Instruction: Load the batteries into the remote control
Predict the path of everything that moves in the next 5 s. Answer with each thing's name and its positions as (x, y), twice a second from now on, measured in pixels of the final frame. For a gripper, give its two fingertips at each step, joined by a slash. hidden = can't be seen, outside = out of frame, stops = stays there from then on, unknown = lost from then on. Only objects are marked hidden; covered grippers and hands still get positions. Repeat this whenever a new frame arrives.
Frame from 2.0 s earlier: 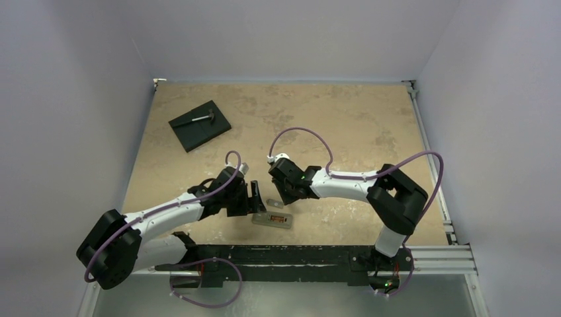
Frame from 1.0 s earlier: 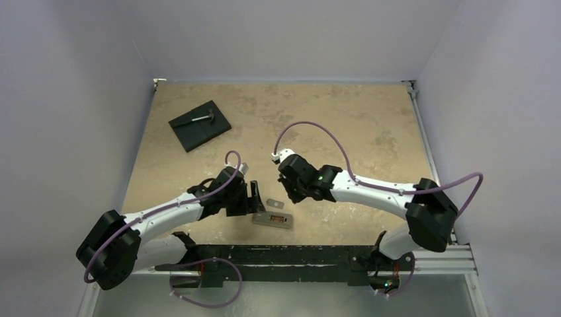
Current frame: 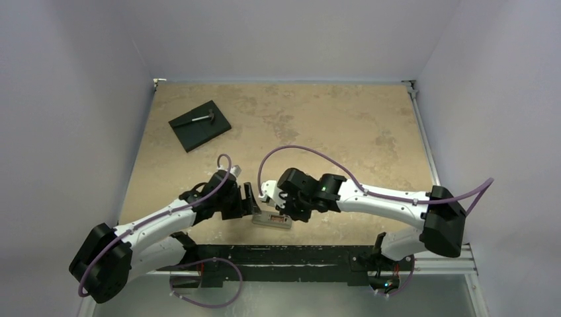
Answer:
robot's right gripper: (294, 217)/(294, 216) (289, 220)/(289, 220) (286, 221)/(286, 220) (283, 220)/(283, 219) (282, 221)/(282, 218) (281, 222)/(282, 219) (281, 223)/(281, 219) (280, 223)/(281, 219) (279, 224)/(279, 219) (278, 224)/(279, 219) (277, 218)/(279, 212)

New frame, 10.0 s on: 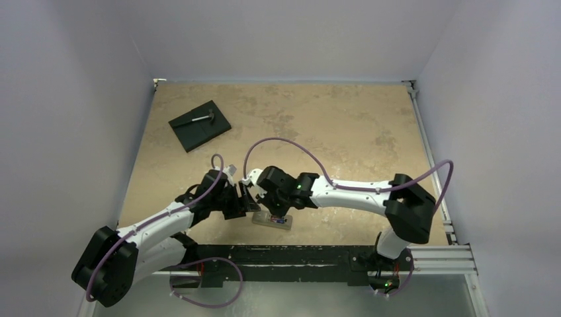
robot's left gripper: (246, 213)/(259, 208) (249, 212)/(261, 207) (251, 212)/(260, 208) (253, 214)/(261, 212) (256, 216)/(263, 215) stops
robot's right gripper: (272, 212)/(273, 211) (282, 214)/(284, 212) (287, 214)/(288, 213) (283, 215)/(286, 215) (282, 218)/(286, 218) (284, 218)/(287, 218) (285, 218)/(289, 218) (285, 219)/(289, 219) (286, 219)/(287, 219) (285, 220)/(286, 220) (279, 222)/(279, 221)

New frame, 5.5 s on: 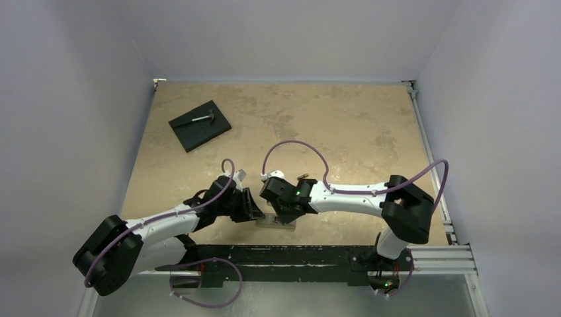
grey battery cover: hidden hidden (275, 203) (275, 203) (275, 203) (276, 203) (279, 200) (285, 197) stops
robot's left gripper: (258, 217)/(263, 216) (250, 220)/(261, 218) (249, 228)/(261, 225) (257, 236)/(270, 229) (262, 236)/(275, 228) (268, 229)/(280, 222) (272, 221)/(285, 215) (275, 214)/(288, 210) (272, 206)/(286, 203) (262, 202)/(277, 201) (261, 211)/(277, 212)
robot's right gripper: (284, 219)/(285, 218) (285, 208)/(288, 206) (290, 199)/(293, 197) (288, 198)/(291, 197) (289, 205)/(292, 203) (290, 208)/(292, 207) (288, 223)/(289, 222) (291, 225)/(294, 224) (302, 191)/(312, 187) (299, 182)/(310, 177) (298, 191)/(308, 186)

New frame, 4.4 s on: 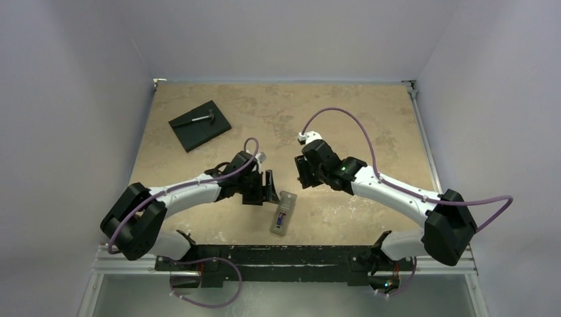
robot's left gripper: (263, 203)/(279, 201) (259, 210)/(275, 210) (264, 208)/(279, 211) (268, 212)/(282, 215) (271, 213)/(283, 215) (271, 215)/(283, 218) (275, 216)/(282, 218) (276, 216)/(282, 218) (270, 214)/(280, 216) (263, 207)/(275, 210) (256, 205)/(272, 209)
robot's right gripper: (301, 180)/(312, 176) (297, 189)/(307, 184) (300, 194)/(309, 189) (301, 195)/(310, 190) (301, 195)/(310, 191) (301, 195)/(310, 191) (301, 195)/(310, 191) (300, 196)/(310, 191) (299, 189)/(311, 183) (297, 178)/(311, 173) (298, 172)/(312, 168)

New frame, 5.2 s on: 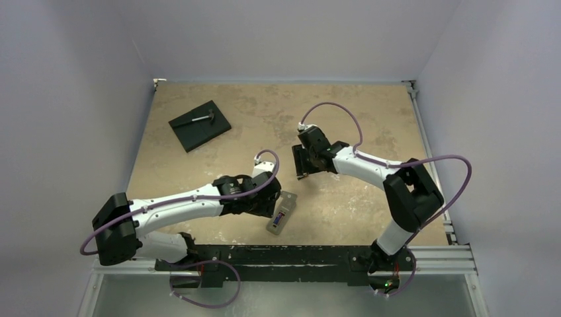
robot's left gripper: (254, 206)/(271, 210) (253, 207)/(270, 212) (253, 207)/(270, 212) (254, 207)/(272, 212) (254, 207)/(272, 213) (254, 207)/(272, 213) (255, 207)/(272, 213) (255, 209)/(273, 214) (257, 219)/(275, 222) (264, 230)/(281, 227) (285, 243)/(302, 241)
robot's right gripper: (298, 171)/(312, 168) (296, 170)/(308, 166) (293, 177)/(305, 172) (298, 181)/(309, 177) (300, 182)/(311, 178) (300, 179)/(311, 175) (299, 181)/(306, 178) (300, 181)/(300, 181) (303, 179)/(303, 179) (305, 185)/(305, 185) (304, 188)/(304, 188)

